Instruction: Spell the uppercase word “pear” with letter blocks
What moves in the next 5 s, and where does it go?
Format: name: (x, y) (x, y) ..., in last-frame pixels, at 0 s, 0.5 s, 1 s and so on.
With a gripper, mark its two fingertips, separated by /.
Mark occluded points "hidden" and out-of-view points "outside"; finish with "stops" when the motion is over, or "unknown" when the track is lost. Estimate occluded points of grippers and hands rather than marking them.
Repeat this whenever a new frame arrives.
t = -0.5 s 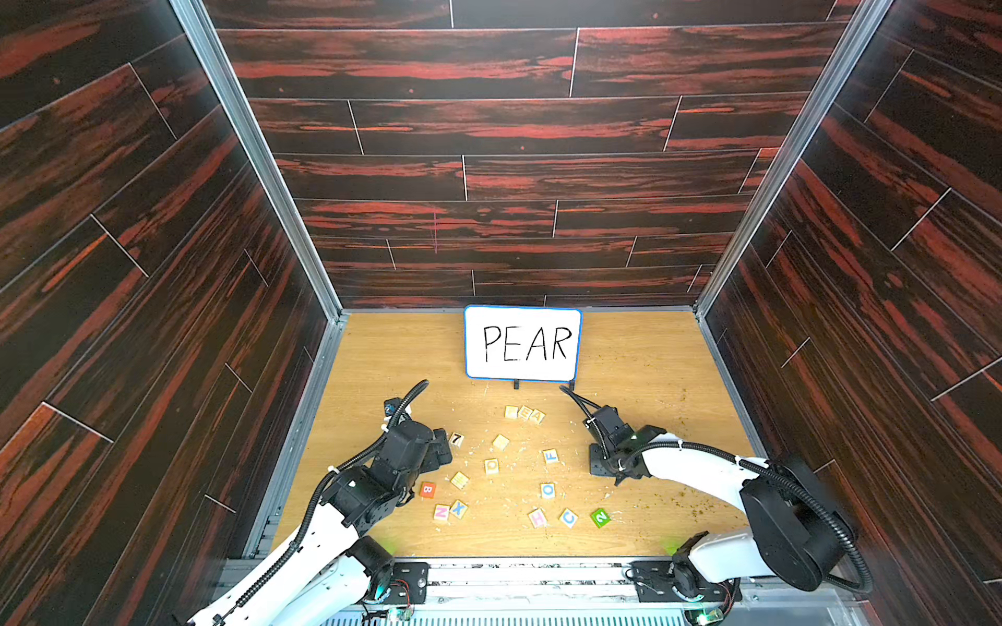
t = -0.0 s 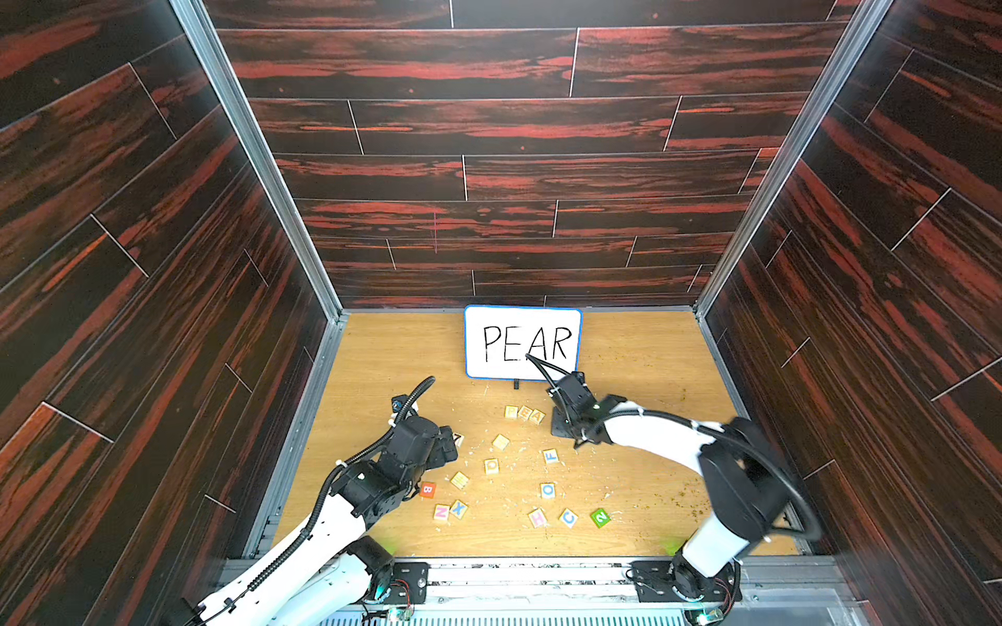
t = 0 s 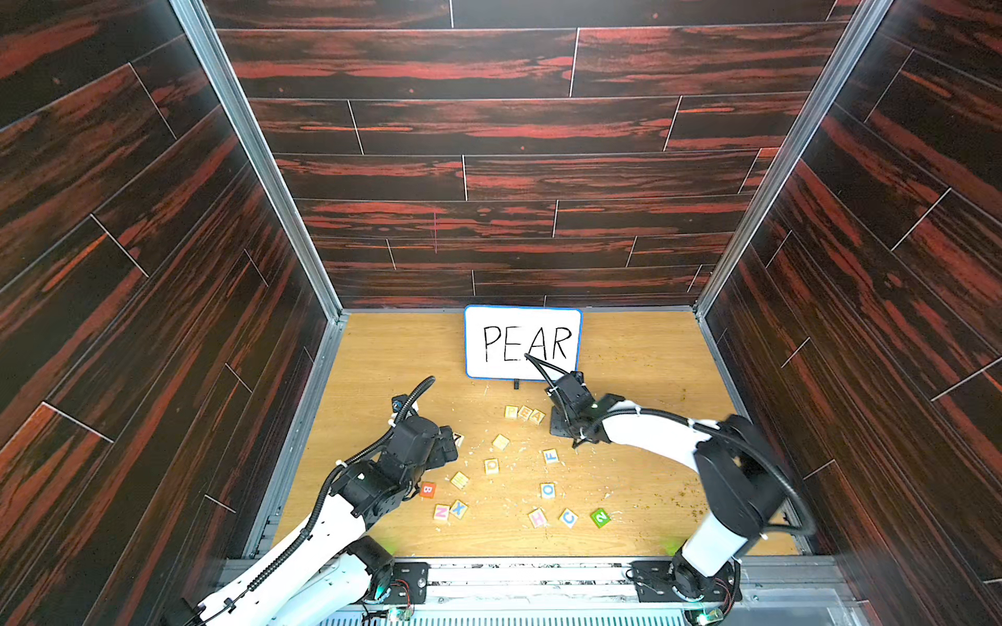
robot's right gripper: (558, 422)/(569, 423) (550, 422)/(561, 424) (544, 418)/(554, 420) (540, 414)/(551, 415) (540, 415)/(557, 416) (562, 401)/(588, 404) (561, 412)/(591, 414) (556, 412)/(585, 414) (553, 415)/(581, 416) (555, 419)/(584, 420) (551, 427)/(580, 427)

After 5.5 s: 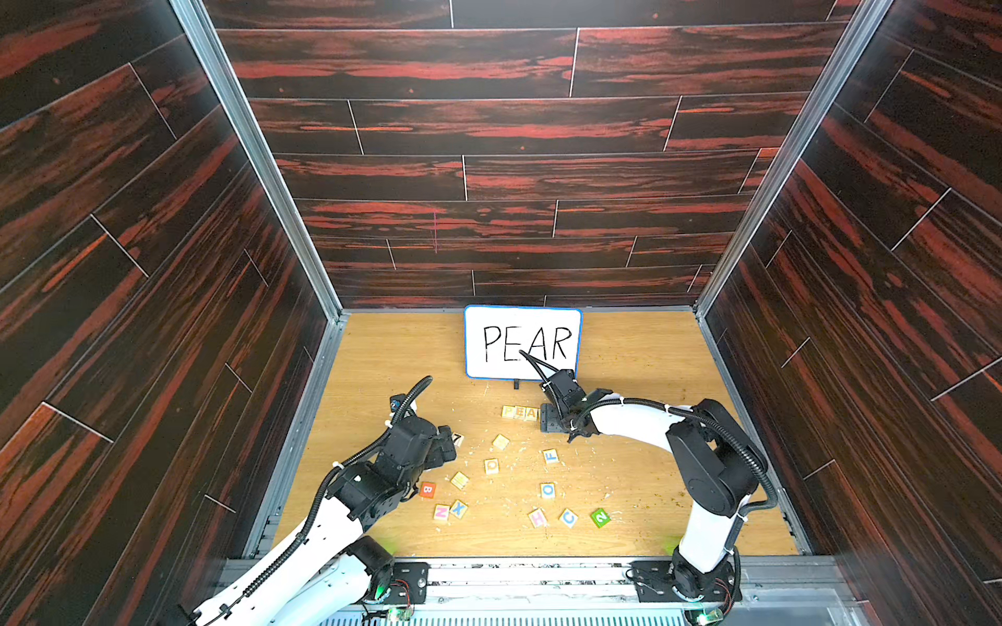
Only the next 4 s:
robot's left gripper: (408, 439)/(449, 431) (409, 439)/(450, 430) (409, 438)/(450, 429) (408, 438)/(449, 429) (396, 414)/(440, 408) (329, 401)/(370, 382) (346, 407)/(384, 392) (354, 402)/(392, 389) (356, 402)/(394, 391)
robot's right gripper: (546, 419)/(575, 420) (565, 414)/(595, 417) (559, 414)/(589, 416) (550, 416)/(580, 416) (578, 392)/(611, 394) (646, 388)/(683, 399) (652, 395)/(690, 401) (654, 393)/(690, 398) (651, 384)/(688, 388)

